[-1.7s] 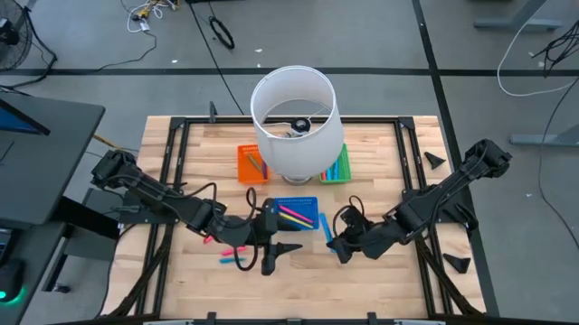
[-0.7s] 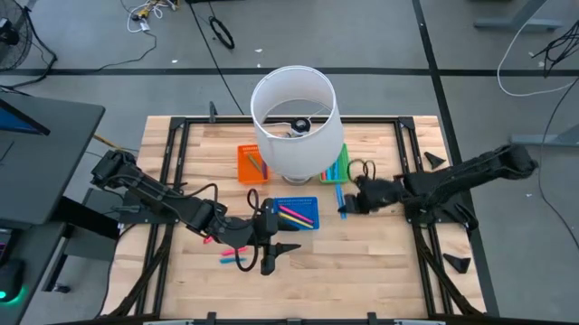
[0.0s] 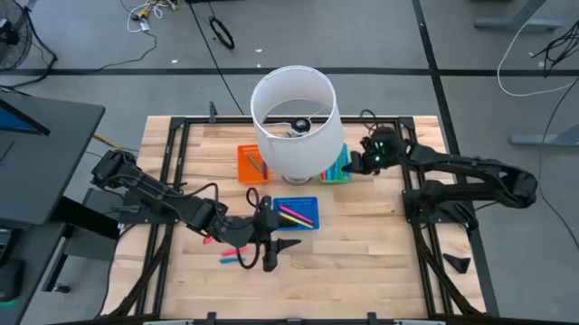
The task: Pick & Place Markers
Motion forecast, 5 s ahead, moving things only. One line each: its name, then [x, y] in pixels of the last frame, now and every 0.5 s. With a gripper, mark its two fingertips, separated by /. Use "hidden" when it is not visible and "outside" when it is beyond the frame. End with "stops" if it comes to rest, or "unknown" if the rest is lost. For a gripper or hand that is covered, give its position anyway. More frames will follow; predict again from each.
robot's left gripper: [299, 225]/[301, 240] [299, 223]/[301, 238] [298, 223]/[301, 239] [298, 225]/[301, 240] [298, 227]/[300, 242] [298, 229]/[300, 244] [298, 230]/[301, 244] [298, 230]/[301, 244] [298, 233]/[300, 247] [276, 245]/[277, 258] [254, 252]/[256, 265]
robot's right gripper: [342, 170]/[343, 170] [340, 170]/[341, 170] [336, 166]/[337, 166] [334, 165]/[338, 166] [331, 162]/[334, 162] [342, 173]/[343, 171] [347, 192]/[345, 188] [345, 213]/[342, 207] [337, 233]/[334, 228] stops

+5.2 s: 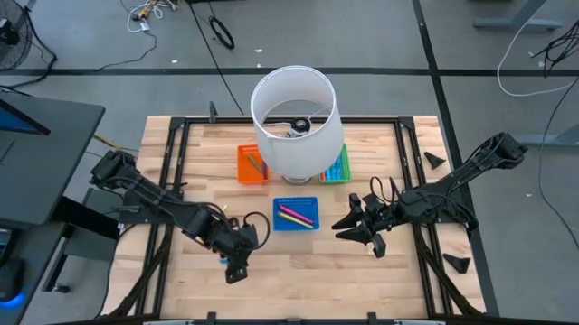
robot's left gripper: [245, 253]/[247, 266] [232, 243]/[234, 257] [234, 240]/[237, 253] [234, 242]/[237, 255] [233, 244]/[237, 256] [233, 245]/[239, 256] [233, 251]/[245, 253] [251, 256]/[262, 254] [263, 250]/[273, 243] [257, 262]/[267, 255] [257, 267]/[268, 259]

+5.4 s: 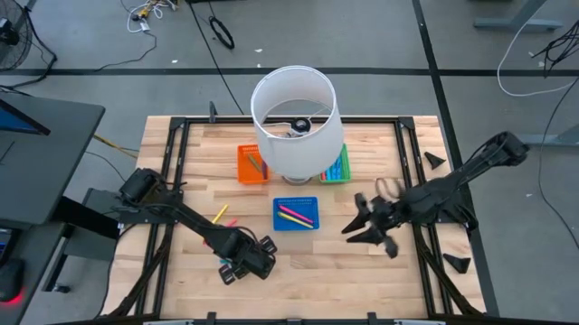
robot's left gripper: [250, 270]/[261, 263] [247, 270]/[258, 262] [248, 269]/[259, 261] [249, 269]/[260, 261] [249, 269]/[260, 261] [257, 267]/[267, 258] [263, 260]/[273, 251] [276, 248]/[284, 238] [264, 249]/[272, 239] [237, 253]/[246, 243] [235, 258]/[245, 249]
robot's right gripper: [345, 242]/[342, 235] [384, 201]/[380, 194] [393, 194]/[390, 186] [384, 200]/[381, 193] [375, 211]/[371, 205] stops

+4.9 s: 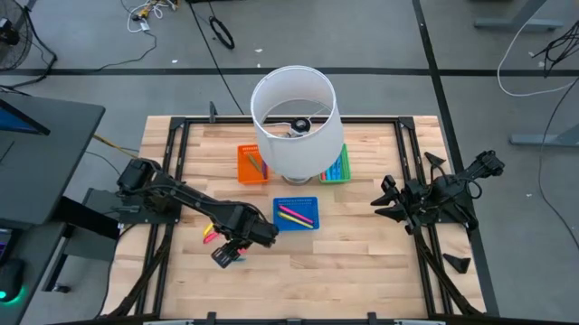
robot's left gripper: [236, 256]/[246, 246] [235, 261]/[244, 252] [241, 263]/[251, 254] [246, 255]/[255, 245] [247, 248]/[254, 237] [242, 239]/[248, 227] [236, 239]/[242, 227] [237, 242]/[241, 233] [238, 249]/[241, 240] [235, 254]/[238, 245] [237, 252]/[240, 246]

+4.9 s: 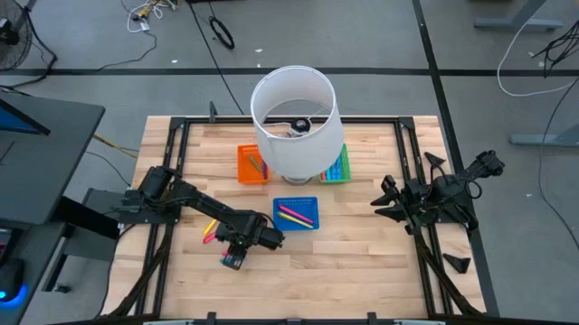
short pink pen: [233, 251] [236, 247] hidden hidden hidden hidden [249, 244] [248, 246] [247, 248] stops
robot's left gripper: [237, 253]/[240, 246] [239, 250]/[240, 248] [245, 247]/[246, 245] [250, 232]/[252, 230] [248, 241]/[250, 239] [245, 244]/[247, 243] [248, 252]/[250, 251] [250, 254]/[252, 253] [247, 256]/[249, 255] [246, 260]/[249, 260] [249, 261]/[251, 262]

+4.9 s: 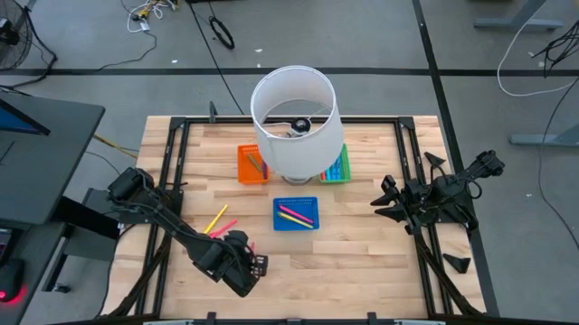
short pink pen: [251, 254] [245, 245] [241, 226] [239, 206] [241, 189] [243, 172] [249, 166] [254, 166] stops
robot's left gripper: [249, 262]/[251, 262] [240, 257]/[243, 258] [237, 227]/[240, 228] [234, 210]/[237, 210] [240, 199]/[242, 199] [245, 178]/[247, 177] [247, 171]/[249, 170] [251, 170]/[253, 169] [250, 169]/[257, 165] [256, 171]/[264, 165] [251, 172]/[258, 166]

